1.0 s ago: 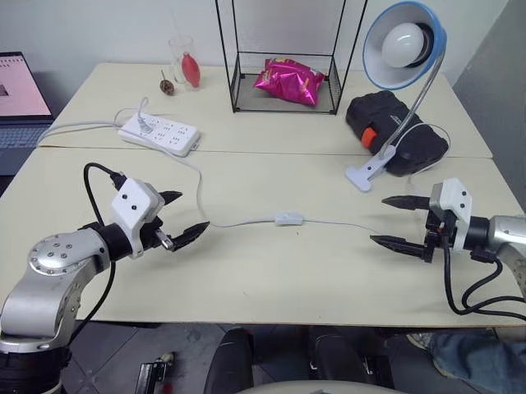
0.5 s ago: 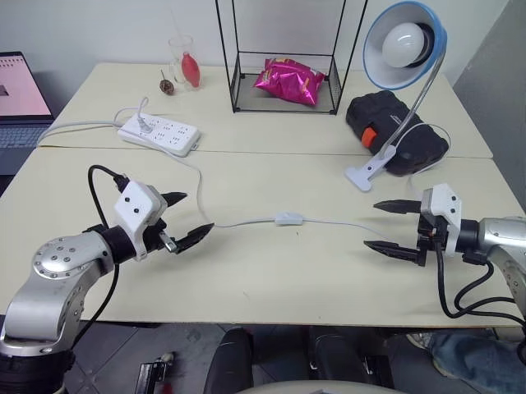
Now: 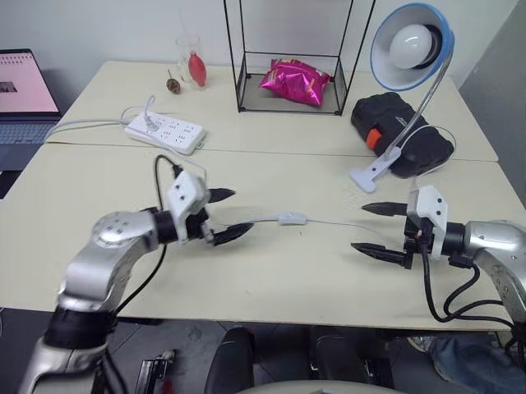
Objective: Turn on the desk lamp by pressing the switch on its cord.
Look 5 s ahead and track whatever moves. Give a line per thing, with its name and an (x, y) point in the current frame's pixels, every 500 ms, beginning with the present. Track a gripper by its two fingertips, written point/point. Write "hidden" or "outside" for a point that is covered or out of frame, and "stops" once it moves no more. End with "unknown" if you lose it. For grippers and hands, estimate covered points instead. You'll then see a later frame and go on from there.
white inline cord switch: (289, 218) (289, 218) (289, 218) (290, 220) (299, 198) (301, 191) (300, 191) (298, 191) (298, 191) (298, 191) (294, 197)
left gripper: (236, 192)/(254, 223) (272, 203)/(283, 228) (282, 211)/(290, 232) (285, 214)/(291, 228) (292, 194)/(301, 206) (295, 187)/(304, 201) (293, 188)/(302, 201) (291, 188)/(300, 201) (291, 188)/(299, 202) (290, 189)/(298, 202) (288, 193)/(296, 208)
right gripper: (361, 208)/(350, 244) (359, 219)/(344, 256) (358, 218)/(342, 254) (357, 214)/(340, 248) (332, 217)/(314, 224) (312, 212)/(302, 202) (303, 203)/(295, 187) (298, 199)/(291, 182) (297, 198)/(291, 186) (296, 196)/(292, 190) (309, 195)/(301, 201)

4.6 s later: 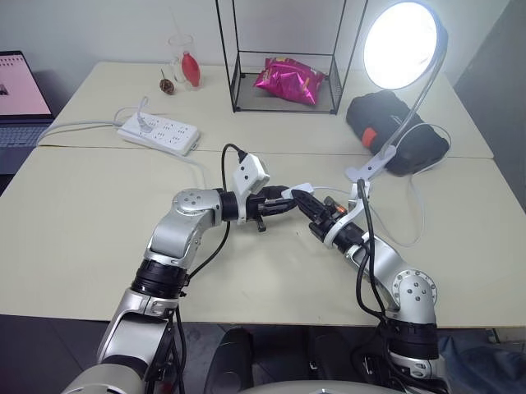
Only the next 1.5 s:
white inline cord switch: (298, 191) (294, 198) (290, 205) (285, 210)
left gripper: (290, 189)/(298, 202) (287, 195)/(295, 209) (284, 201)/(292, 217) (279, 202)/(288, 222)
right gripper: (296, 196)/(292, 190) (312, 195)/(303, 204) (328, 194)/(314, 217) (340, 195)/(324, 229)

